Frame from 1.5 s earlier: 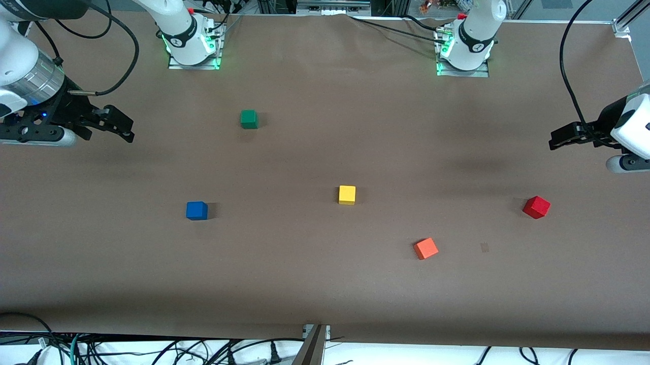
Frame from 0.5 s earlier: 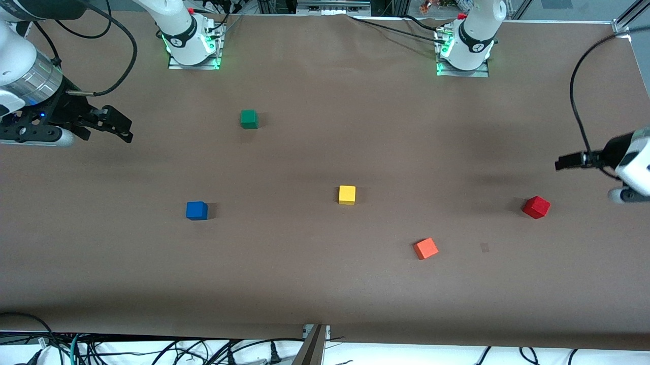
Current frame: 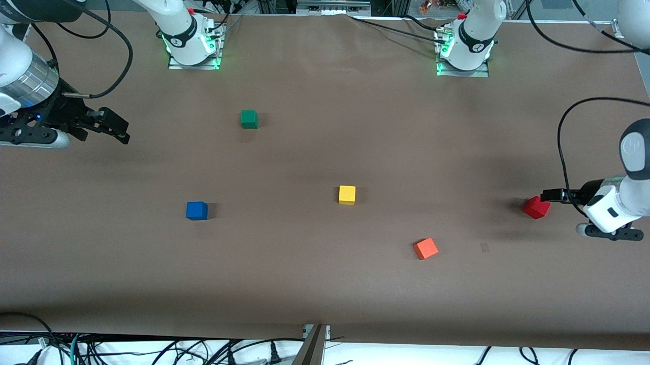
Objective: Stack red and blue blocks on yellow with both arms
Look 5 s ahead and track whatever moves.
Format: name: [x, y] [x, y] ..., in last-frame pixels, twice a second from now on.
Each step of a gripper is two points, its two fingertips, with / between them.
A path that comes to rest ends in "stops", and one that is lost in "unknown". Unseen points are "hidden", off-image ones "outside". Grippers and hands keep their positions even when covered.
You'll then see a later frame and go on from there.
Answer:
red block: [536, 207] [536, 207] [535, 208] [528, 209] [500, 213] [471, 218] [445, 217] hidden hidden hidden [347, 192]
blue block: [197, 211] [197, 211] [197, 211] [197, 211] [197, 211] [197, 211] [197, 211] [197, 211] [199, 210] [204, 206] [226, 197]
robot's left gripper: [543, 198]/[576, 201] [537, 208]/[565, 217] [534, 207]/[559, 221] [525, 199]/[548, 214] [533, 207]/[548, 216] [496, 221]/[513, 227] [402, 204]/[420, 207] [359, 196]/[376, 198] [341, 191]/[358, 192] [338, 190]/[354, 191] [356, 212]/[387, 211]
robot's right gripper: [87, 138]/[126, 141] [88, 139]/[126, 142] [88, 139]/[126, 142] [91, 141]/[129, 143] [107, 160]/[144, 162] [131, 182]/[163, 179] [168, 218]/[196, 216] [183, 223]/[208, 220] [187, 221]/[203, 219] [189, 219]/[206, 218] [208, 209]/[226, 209]

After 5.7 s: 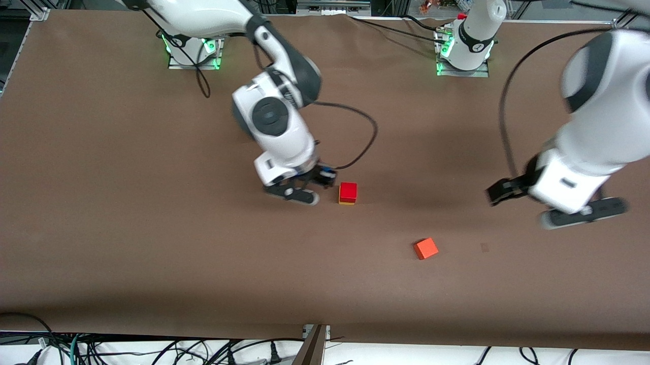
blue block: [324, 175] [345, 174] [345, 181] stops
robot's left gripper: [493, 202]/[532, 194] [544, 190]/[583, 184] [546, 161]/[586, 155] [547, 151]/[585, 143] stops
robot's right gripper: [308, 182]/[325, 186] [333, 179]/[350, 183] [333, 188]/[349, 192] [332, 194]/[349, 197] [333, 195]/[350, 198] [334, 196]/[351, 200] [334, 196]/[351, 200] [334, 195]/[351, 198] [334, 192]/[351, 196] [333, 192]/[352, 196] [327, 190]/[356, 196]

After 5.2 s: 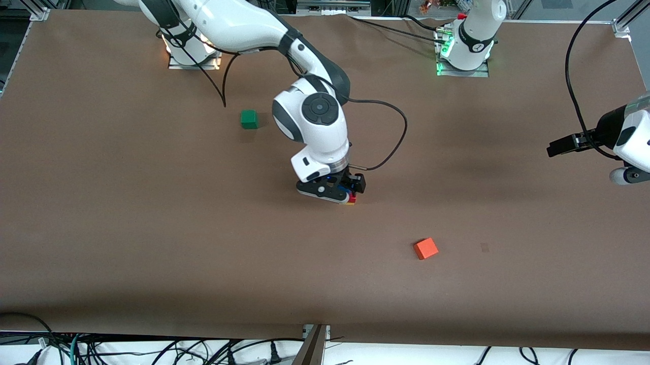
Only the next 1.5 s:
robot's right gripper: [324, 188]/[354, 195] [273, 177]/[307, 186] [188, 155]/[223, 162] [126, 123]/[160, 127]

